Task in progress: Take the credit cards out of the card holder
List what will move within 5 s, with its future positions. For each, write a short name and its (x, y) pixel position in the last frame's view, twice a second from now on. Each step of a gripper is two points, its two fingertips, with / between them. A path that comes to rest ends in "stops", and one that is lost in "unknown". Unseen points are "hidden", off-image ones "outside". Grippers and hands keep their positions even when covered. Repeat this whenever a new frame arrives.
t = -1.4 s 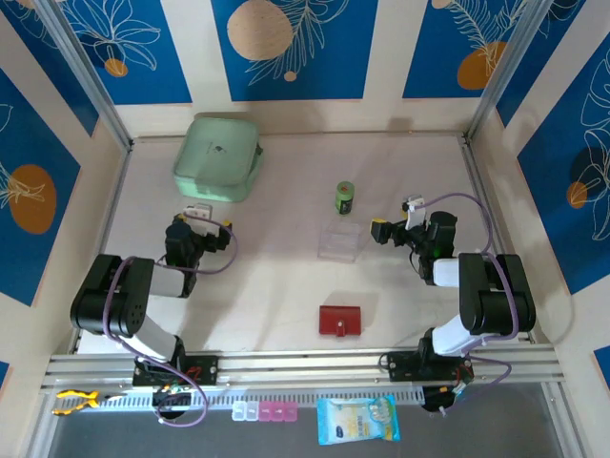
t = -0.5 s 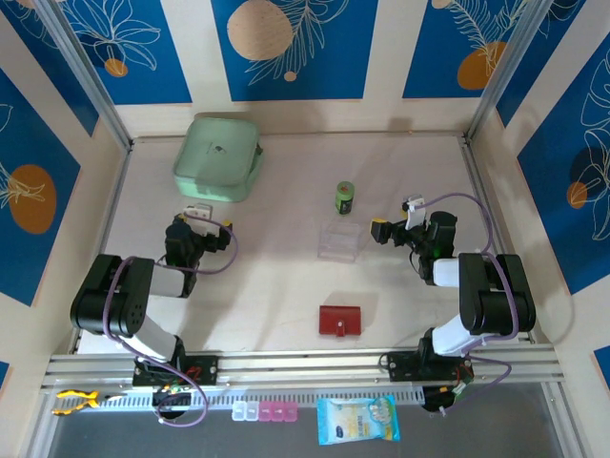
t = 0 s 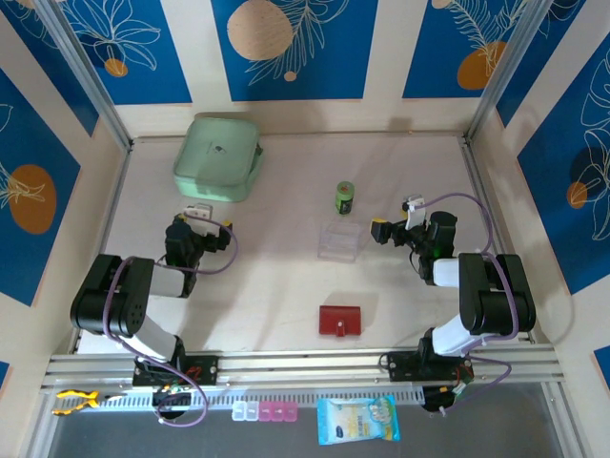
clear plastic tray: (338, 241) (338, 241) (338, 241) (338, 241) (338, 241) (336, 240) (333, 238) (303, 224) (299, 217) stops
robot's left gripper: (192, 216)/(224, 221) (190, 216)/(222, 222) (174, 203)/(209, 203) (168, 214)/(203, 207) (174, 212)/(209, 209) (173, 214)/(208, 211) stops
robot's right gripper: (375, 219)/(402, 211) (375, 218)/(402, 211) (364, 210)/(393, 203) (361, 231)/(383, 232) (358, 238)/(369, 240) (354, 243)/(361, 244) (354, 243)/(356, 243) (322, 223)/(323, 223) (317, 219)/(318, 219) stops

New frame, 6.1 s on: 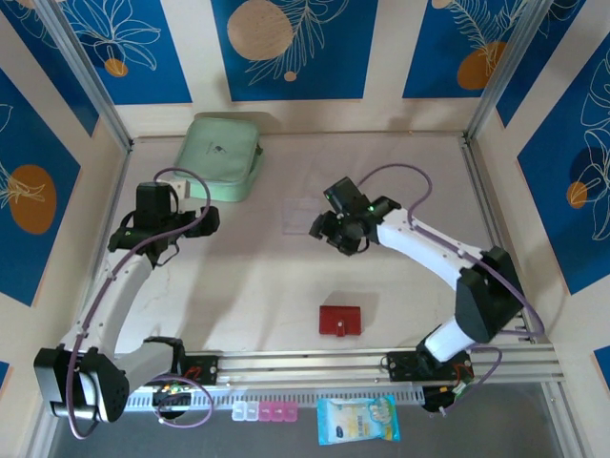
red card holder: (339, 321) (339, 321) (339, 321) (339, 321) (339, 321) (336, 316) (333, 311) (330, 305) (327, 299) (319, 288) (300, 282)
robot's right gripper: (317, 235)/(336, 245) (322, 274)/(345, 295) (329, 288)/(348, 319) (335, 301)/(353, 335) (333, 303)/(350, 335) (336, 297)/(350, 328) (331, 291)/(342, 317) (331, 295)/(342, 318) (329, 285)/(344, 301) (305, 274)/(326, 276) (288, 274)/(314, 270)

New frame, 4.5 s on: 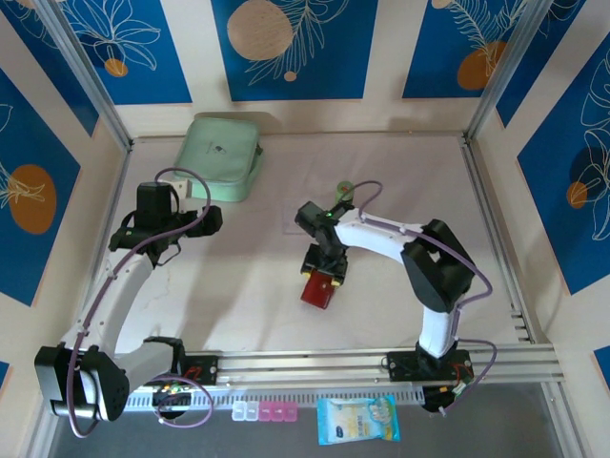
red card holder: (320, 288) (300, 282) stops
robot's left gripper: (181, 218)/(215, 215) (181, 219)/(214, 216) (196, 233)/(225, 227) (249, 264)/(257, 262) (280, 276)/(281, 276) (286, 276)/(286, 275) (289, 278)/(290, 278) (290, 284)/(291, 284) stops
robot's right gripper: (313, 275)/(333, 281) (288, 275)/(312, 271) (289, 264)/(317, 261) (301, 274)/(318, 272) (304, 275)/(315, 275) (300, 279)/(311, 277) (302, 281)/(311, 280) (305, 281)/(309, 280) (309, 279)/(310, 279) (333, 279)/(334, 279) (329, 280)/(336, 280)

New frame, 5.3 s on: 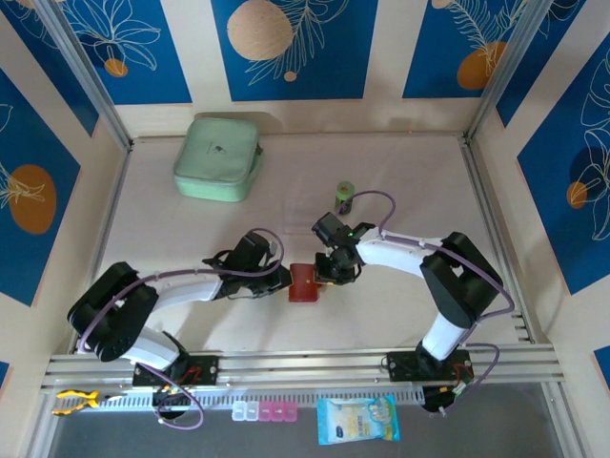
robot's left gripper: (289, 284)/(292, 282) (288, 282)/(292, 280) (273, 267)/(281, 264) (258, 263)/(267, 259) (262, 268)/(269, 264) (270, 274)/(274, 272) (272, 279)/(275, 277) (272, 280)/(274, 279) (273, 277)/(275, 276) (268, 270)/(270, 269) (267, 266)/(269, 265)
robot's right gripper: (321, 280)/(328, 280) (322, 282)/(324, 283) (322, 275)/(323, 275) (314, 269)/(315, 269) (305, 265)/(306, 265) (333, 276)/(335, 276) (340, 281)/(341, 281) (335, 277)/(337, 277) (335, 273)/(336, 272) stops

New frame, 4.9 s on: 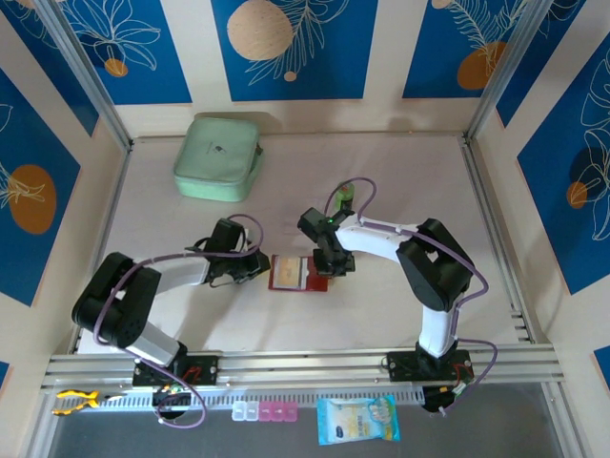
robot's left gripper: (268, 268)/(269, 267) (267, 266)/(269, 264) (271, 270)/(273, 269) (271, 272)/(273, 271) (271, 273)/(273, 272) (271, 273)/(273, 272) (272, 275)/(274, 274) (272, 277)/(273, 276) (267, 269)/(271, 267) (285, 270)/(288, 268) (281, 273)/(284, 273)
robot's right gripper: (332, 273)/(337, 273) (331, 264)/(343, 264) (303, 263)/(319, 262) (307, 269)/(334, 267) (314, 273)/(339, 272) stops

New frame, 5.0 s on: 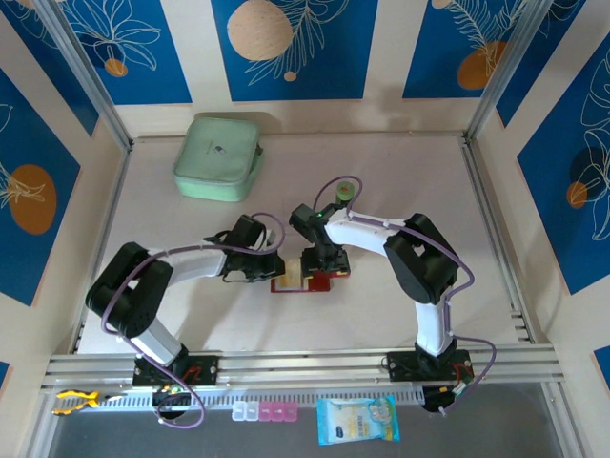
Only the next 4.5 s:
robot's right gripper: (314, 276)/(339, 272) (316, 275)/(340, 271) (293, 268)/(306, 270) (293, 271)/(301, 273) (295, 273)/(303, 275) (300, 275)/(307, 276) (296, 273)/(304, 274) (294, 271)/(301, 272) stops

